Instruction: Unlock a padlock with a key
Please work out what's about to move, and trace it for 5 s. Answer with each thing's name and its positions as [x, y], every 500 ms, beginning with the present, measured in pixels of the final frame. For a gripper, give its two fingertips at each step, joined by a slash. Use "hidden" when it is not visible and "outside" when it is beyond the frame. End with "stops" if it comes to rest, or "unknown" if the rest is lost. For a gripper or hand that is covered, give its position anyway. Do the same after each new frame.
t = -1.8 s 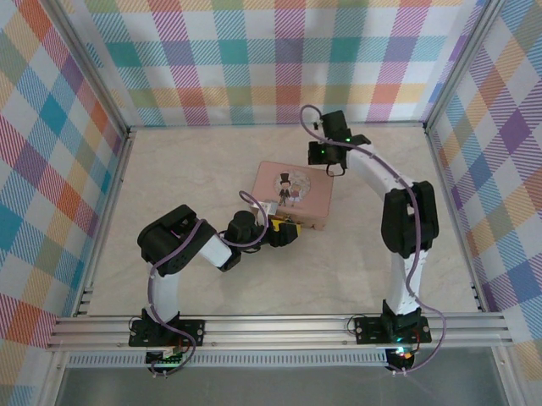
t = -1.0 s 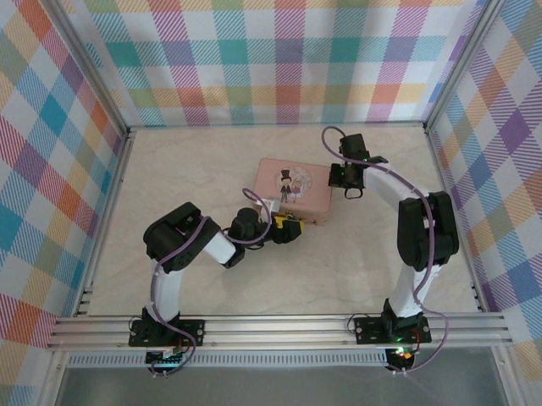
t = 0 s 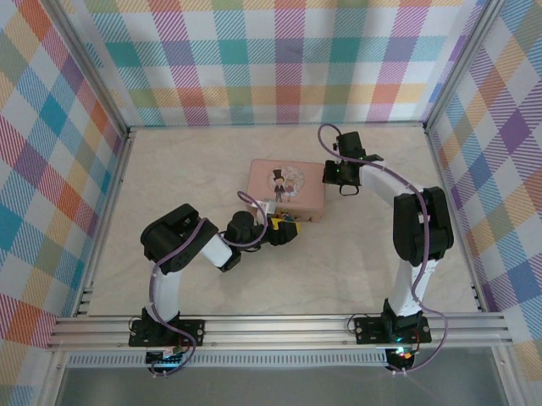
pink box with cartoon lid: [285, 190] [284, 190] [283, 190] [280, 188] [278, 186] [274, 185] [275, 187] [276, 186] [277, 183] [279, 181] [281, 178]
small brass padlock: [285, 217] [283, 216] [281, 215] [278, 213] [275, 212] [275, 210] [279, 211] [280, 211] [285, 207] [289, 203] [292, 200]
robot's left gripper: [288, 217]/[300, 222] [291, 213]/[301, 217] [285, 216]/[292, 217] [283, 215]/[287, 215] [281, 214]/[283, 215] [280, 213]/[282, 213] [284, 217]/[286, 217] [285, 216]/[288, 216] [288, 213]/[290, 212] [292, 205]/[294, 204] [295, 200]/[297, 199]
robot's right gripper: [331, 173]/[331, 173] [330, 172]/[330, 172] [327, 173]/[328, 173] [327, 173]/[327, 173] [324, 171]/[324, 171] [315, 164]/[316, 164] [318, 162]/[318, 162] [338, 164]/[339, 164] [337, 175]/[338, 175] [334, 186]/[334, 186] [331, 201]/[331, 202]

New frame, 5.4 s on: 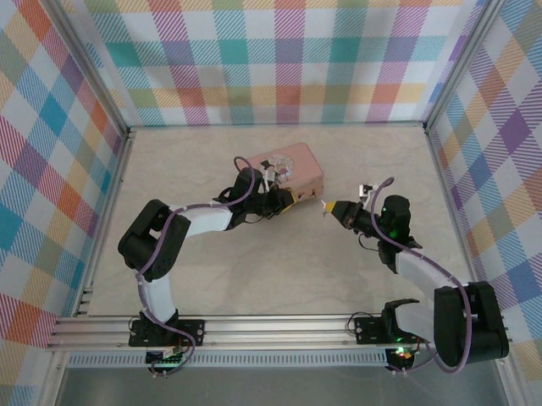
small silver keys: [324, 206] [324, 199] [320, 207] [310, 212] [303, 209] [301, 207] stops
robot's right gripper: [329, 202]/[329, 203] [330, 193]/[330, 194] [325, 199]/[325, 199] [313, 206]/[313, 206] [307, 204]/[307, 205] [304, 204]/[304, 204] stops

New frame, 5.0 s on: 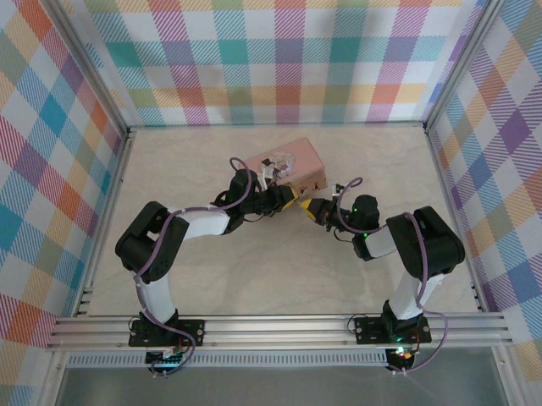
robot's right gripper: [304, 201]/[304, 201] [303, 199]/[303, 199] [304, 196]/[304, 197] [303, 195]/[303, 195] [300, 191]/[300, 192] [300, 189]/[300, 190] [299, 189]/[299, 190] [304, 197]/[305, 203] [316, 198]/[321, 203] [310, 208]/[319, 206] [298, 205]/[309, 200]

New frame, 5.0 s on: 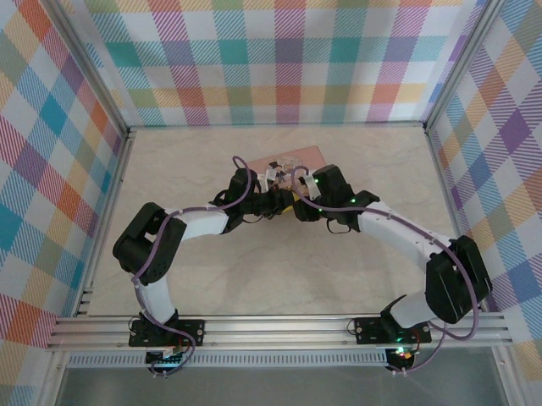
pink box with cartoon lid: [288, 176] [288, 176] [288, 177] [286, 180] [283, 185] stops
robot's left gripper: [299, 198]/[300, 198] [299, 198]/[300, 197] [299, 198]/[300, 197] [297, 202]/[298, 201] [290, 211]/[296, 207] [279, 216]/[287, 212] [270, 215]/[279, 211] [277, 217]/[286, 212] [285, 210]/[287, 209] stops
robot's right gripper: [298, 205]/[309, 200] [297, 205]/[306, 200] [300, 203]/[301, 203] [297, 208]/[297, 208] [293, 215]/[294, 215] [289, 221]/[290, 221] [289, 218]/[289, 218] [287, 218]/[287, 218] [286, 219]/[286, 218] [287, 220]/[295, 216] [287, 225]/[296, 221]

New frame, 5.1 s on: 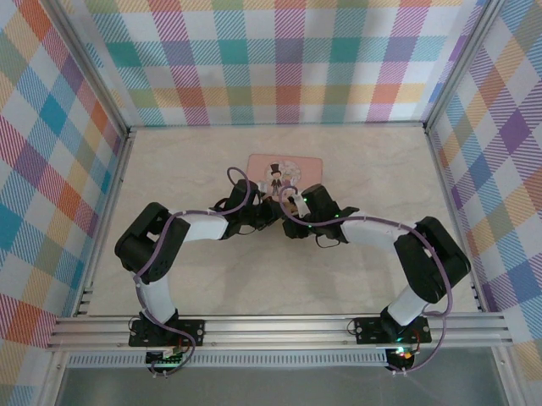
robot's left gripper: [285, 210]/[287, 209] [286, 210]/[287, 209] [283, 210]/[287, 208] [270, 217]/[278, 211] [249, 204]/[259, 196] [247, 202]/[257, 194] [271, 212]/[279, 207] [274, 209]/[280, 205] [249, 205]/[259, 197] [229, 182]/[240, 174] [235, 174]/[246, 166]
robot's right gripper: [286, 224]/[295, 220] [283, 220]/[290, 216] [286, 217]/[286, 217] [283, 217]/[283, 217] [281, 214]/[282, 213] [279, 215]/[280, 214] [277, 217]/[278, 217] [277, 216]/[278, 216] [278, 219]/[279, 218] [279, 220]/[280, 220] [277, 225]/[277, 224]

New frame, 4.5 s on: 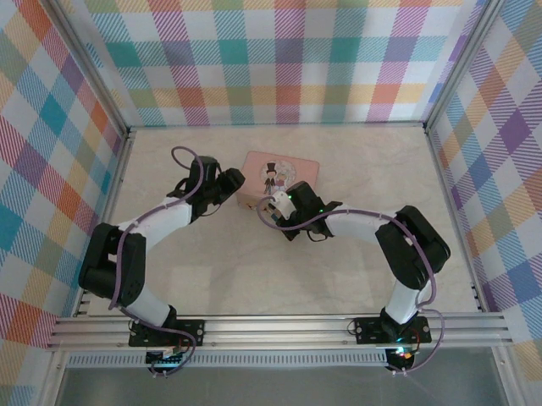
robot's left gripper: [229, 183]/[240, 174] [235, 174]/[246, 167] [237, 175]/[248, 168] [238, 176]/[249, 168] [238, 176]/[249, 168] [238, 176]/[249, 169] [239, 177]/[250, 169] [234, 184]/[245, 176] [219, 188]/[235, 177] [195, 196]/[219, 183] [192, 207]/[217, 194]
robot's right gripper: [279, 220]/[280, 220] [277, 225]/[277, 224] [277, 224]/[278, 223] [278, 222]/[278, 221] [279, 222]/[280, 221] [278, 219]/[278, 218] [274, 214]/[274, 213] [273, 210]/[273, 209] [286, 195]/[286, 194] [338, 183]/[339, 183] [361, 197]/[362, 197]

